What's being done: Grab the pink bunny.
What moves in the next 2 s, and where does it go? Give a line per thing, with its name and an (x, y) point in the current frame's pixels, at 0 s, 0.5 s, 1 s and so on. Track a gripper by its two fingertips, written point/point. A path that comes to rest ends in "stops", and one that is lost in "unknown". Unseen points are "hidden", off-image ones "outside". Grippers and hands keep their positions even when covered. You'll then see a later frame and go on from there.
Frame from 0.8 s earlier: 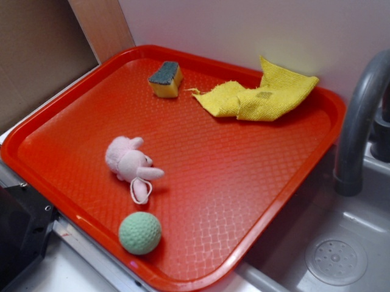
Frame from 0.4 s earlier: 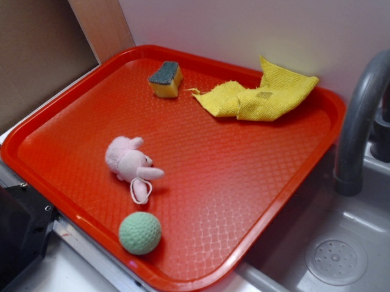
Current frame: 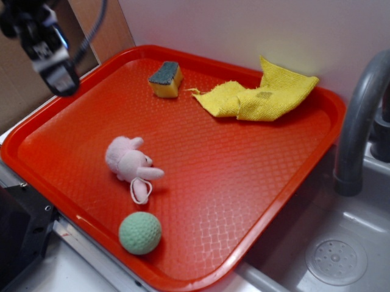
pink plush bunny: (131, 165) (123, 159) (114, 152) (81, 100) (30, 17)
black robot gripper: (66, 92)/(54, 52) (82, 128)/(82, 89) (98, 164)/(110, 126) (90, 120)/(92, 89) (65, 22)/(43, 3)

